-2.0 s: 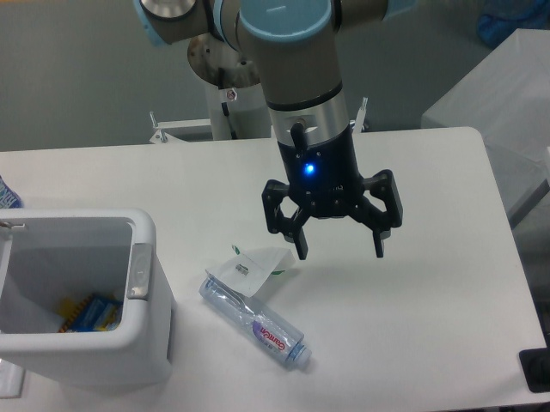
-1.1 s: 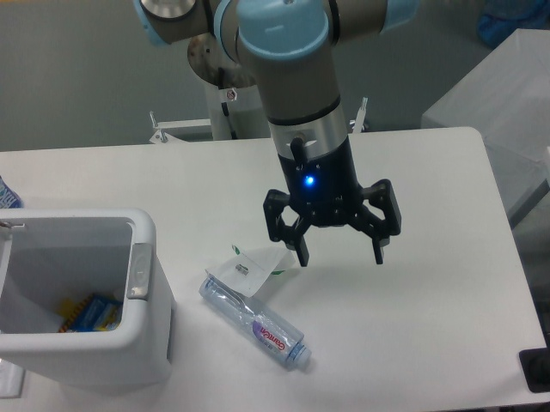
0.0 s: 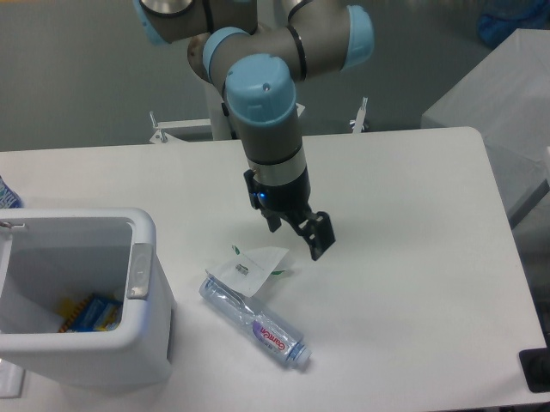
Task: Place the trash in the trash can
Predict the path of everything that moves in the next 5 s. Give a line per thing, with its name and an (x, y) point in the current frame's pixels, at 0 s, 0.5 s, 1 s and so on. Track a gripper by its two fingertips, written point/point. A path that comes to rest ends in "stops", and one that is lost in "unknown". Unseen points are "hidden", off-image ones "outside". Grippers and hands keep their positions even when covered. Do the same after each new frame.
white and green wrapper: (252, 269) (252, 269) (252, 269) (250, 268) (247, 265) (247, 264) (247, 246) (237, 245) (162, 234) (83, 249) (64, 280)
gripper: (316, 252)/(277, 227) (284, 271)/(263, 236) (262, 280)/(246, 243) (261, 283)/(245, 246) (255, 270)/(254, 266) (257, 264)/(257, 264) (263, 241)/(263, 240) (250, 241)/(249, 241) (178, 221)/(176, 220) (92, 246)/(89, 244) (84, 270)/(44, 252)

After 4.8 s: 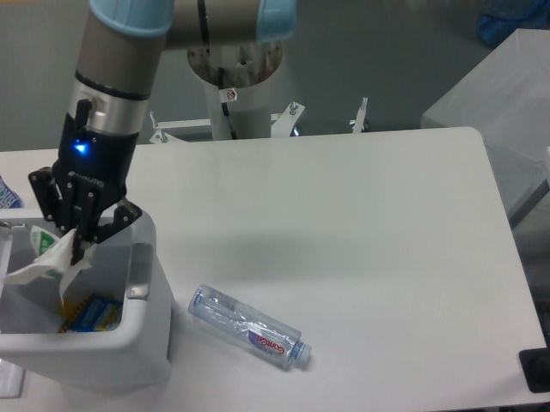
white and green wrapper: (52, 261) (80, 303) (87, 312) stops
gripper: (71, 260)/(66, 258) (97, 272)/(33, 244) (198, 275)/(127, 262) (324, 288)/(275, 306) (347, 308)/(311, 337) (350, 330)/(321, 364) (341, 340)/(313, 375) (332, 348)/(306, 379) (321, 351)/(299, 377) (311, 353)/(292, 375) (309, 357)/(293, 375)

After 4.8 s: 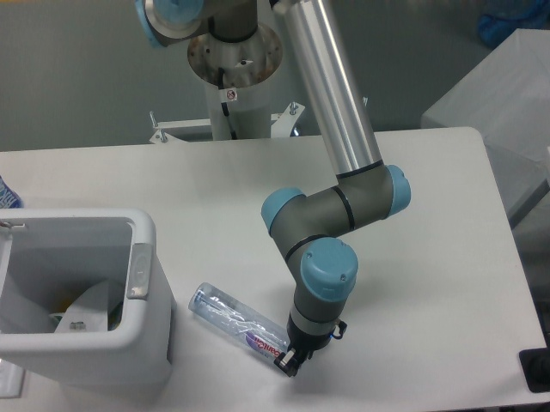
clear plastic bottle: (247, 328) (252, 330) (257, 332) (267, 335) (290, 337) (283, 298) (188, 257) (58, 257) (49, 273) (74, 294) (100, 314)
gripper: (308, 355)/(292, 373) (309, 360)/(295, 375) (307, 364)/(298, 374) (319, 372)/(310, 381) (357, 374)/(343, 383) (358, 304)/(337, 310) (229, 253)/(201, 256) (23, 267)/outside (42, 291)/outside (122, 294)/(30, 291) (304, 284)/(216, 291)

